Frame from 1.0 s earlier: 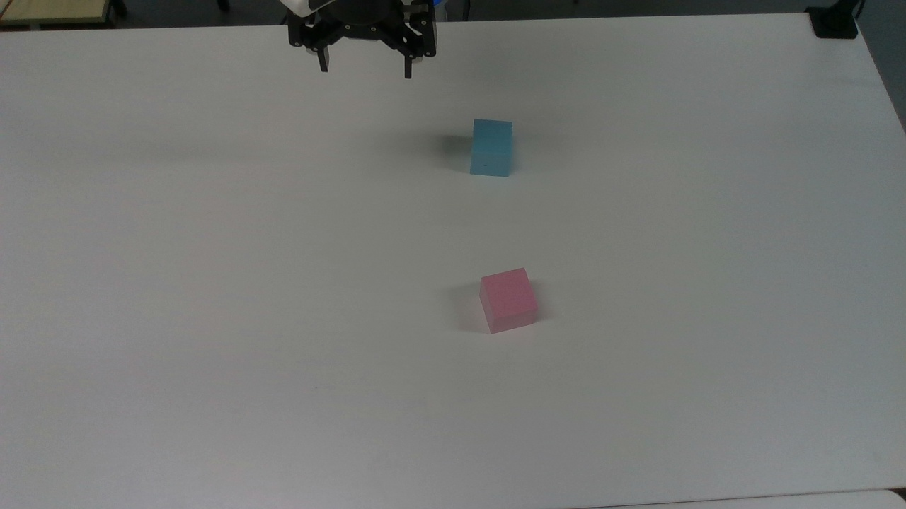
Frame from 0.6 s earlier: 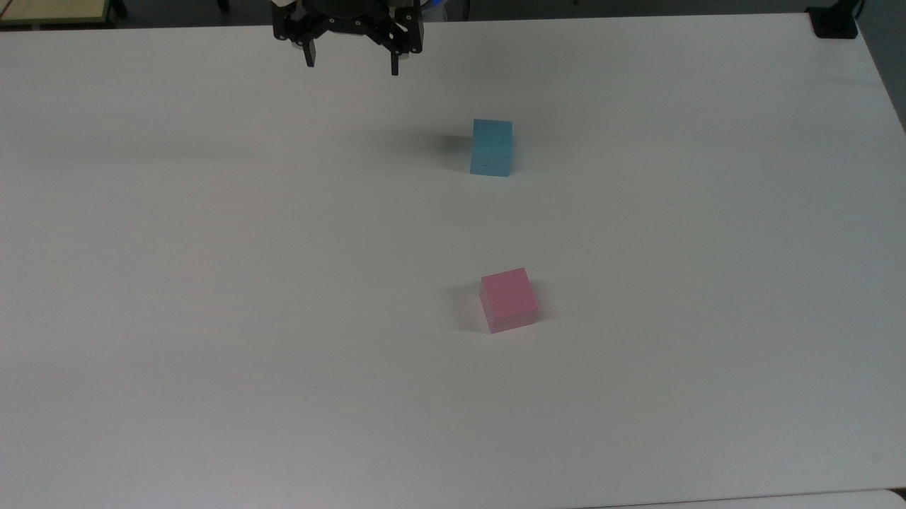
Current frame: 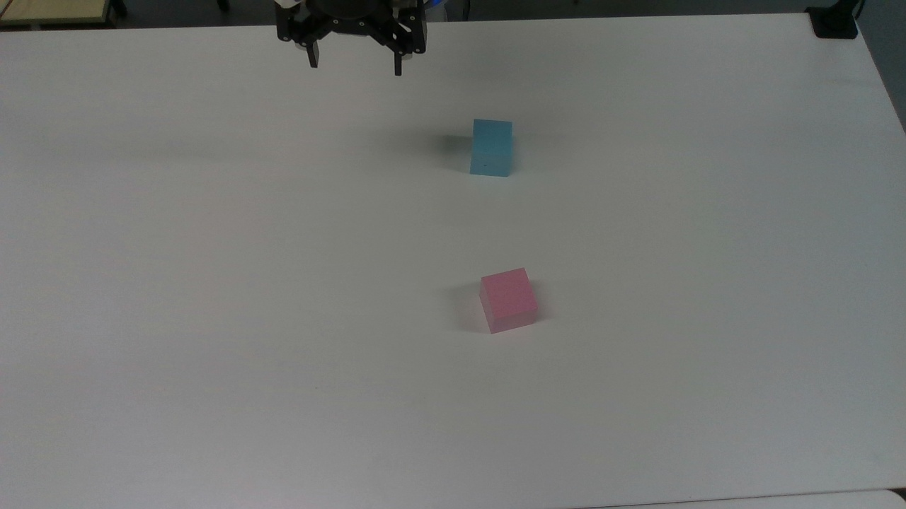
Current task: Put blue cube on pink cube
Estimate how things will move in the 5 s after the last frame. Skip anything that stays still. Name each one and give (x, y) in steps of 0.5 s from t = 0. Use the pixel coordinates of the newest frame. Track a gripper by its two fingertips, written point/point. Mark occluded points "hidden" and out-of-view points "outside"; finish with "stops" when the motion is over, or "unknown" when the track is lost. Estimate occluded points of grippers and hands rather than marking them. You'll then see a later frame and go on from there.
blue cube: (491, 147) (491, 147) (491, 147) (491, 147) (494, 148) (495, 110) (498, 142) (485, 228) (503, 257) (505, 279) (517, 281)
gripper: (312, 64)/(394, 74) (377, 82)/(450, 82) (434, 79)/(502, 81) (470, 128)/(530, 131) (470, 147)/(512, 150) (471, 121)/(509, 124) (485, 122)/(528, 123) (461, 234)/(505, 238) (480, 263)/(523, 265) (482, 285)/(524, 288) (481, 281)/(544, 285)

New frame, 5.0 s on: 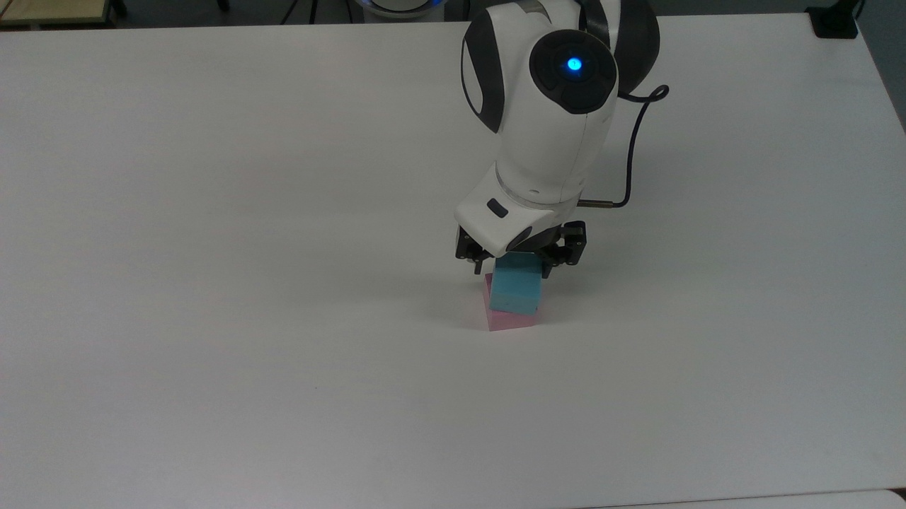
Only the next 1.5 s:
gripper: (481, 281)/(544, 285) (476, 267)/(551, 276) (398, 104)/(478, 117) (341, 66)/(421, 75)

